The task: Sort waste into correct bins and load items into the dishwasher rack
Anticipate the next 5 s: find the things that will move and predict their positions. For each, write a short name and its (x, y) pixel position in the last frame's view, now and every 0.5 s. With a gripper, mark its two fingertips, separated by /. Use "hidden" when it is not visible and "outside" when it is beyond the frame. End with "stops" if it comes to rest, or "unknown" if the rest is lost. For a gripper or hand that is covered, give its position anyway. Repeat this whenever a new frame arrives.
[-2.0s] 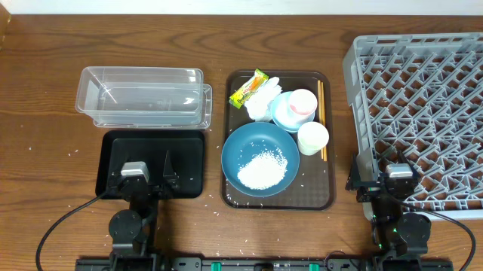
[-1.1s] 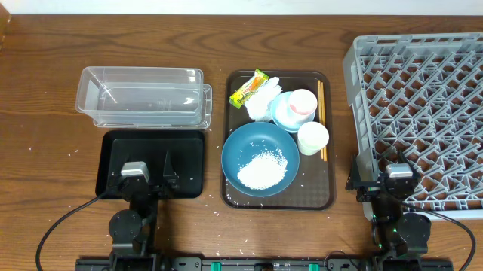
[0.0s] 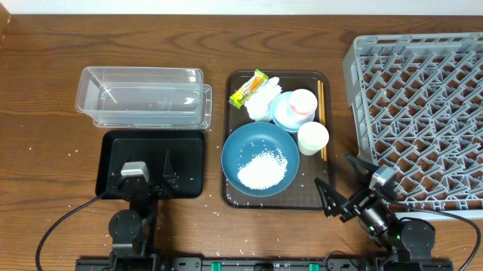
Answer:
white cup: (312, 139) (312, 139) (312, 139) (312, 139) (312, 139) (312, 139) (312, 139) (312, 139) (312, 139) (315, 135) (329, 117)
robot's right gripper: (317, 177)/(343, 156) (340, 176)/(356, 149) (334, 136)/(363, 122) (289, 141)/(327, 123) (283, 142)/(314, 126) (290, 141)/(312, 134) (291, 135)/(312, 131) (293, 138)/(308, 135) (295, 143)/(309, 141) (300, 143)/(303, 142) (304, 141)/(304, 141)

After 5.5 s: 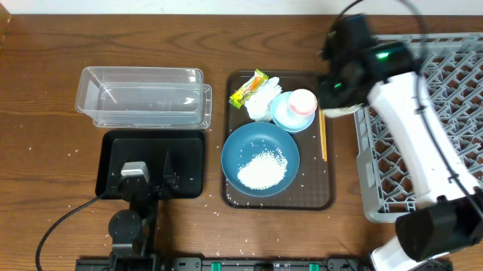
white cup: (341, 100) (393, 97) (417, 105) (403, 106) (396, 101) (401, 108) (405, 124) (406, 130) (405, 132) hidden (405, 132)
robot's right gripper: (330, 97)/(330, 97) (408, 80)/(408, 80) (421, 100)/(421, 100) (407, 103)/(407, 103) (401, 105)/(401, 105) (406, 117)/(406, 120) (428, 119)/(435, 132) (438, 113)/(449, 124) (334, 107)/(357, 108) (285, 90)/(312, 86) (286, 102)/(297, 100)

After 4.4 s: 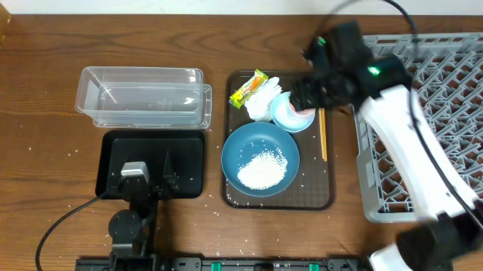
pink cup: (301, 105) (301, 105) (336, 96) (371, 87) (406, 80) (419, 87) (431, 95) (441, 99) (445, 106) (446, 108) (447, 117)
robot's right gripper: (289, 96)/(315, 93) (286, 100)/(298, 98) (291, 106)/(291, 106) (299, 86)/(299, 86) (398, 73)/(398, 73) (445, 89)/(445, 89) (452, 93)/(452, 93) (446, 99)/(446, 99) (451, 107)/(451, 107) (473, 111)/(473, 116) outside

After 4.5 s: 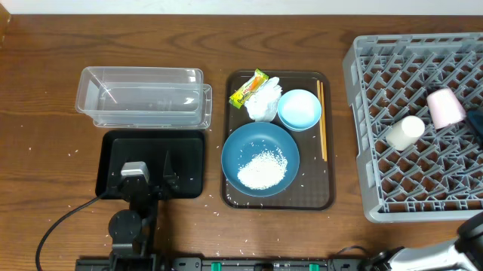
pink cup: (446, 108) (447, 117) (448, 125) (449, 132) stops
robot's right gripper: (473, 111)/(473, 116) outside (397, 82)/(411, 88) (305, 122)/(326, 121) (279, 137)/(315, 133) (309, 120)/(330, 121) (295, 103)/(331, 107) (266, 96)/(301, 96) (268, 98)/(287, 98) (274, 111)/(281, 111) (277, 100)/(277, 100)

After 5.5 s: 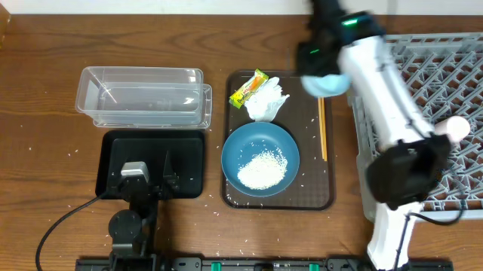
small light blue bowl: (325, 75) (425, 78) (451, 93) (477, 107) (481, 116) (481, 123) (481, 128) stops
robot's right gripper: (315, 67)/(315, 67) (421, 65)/(421, 65) outside outside outside outside outside outside outside outside outside

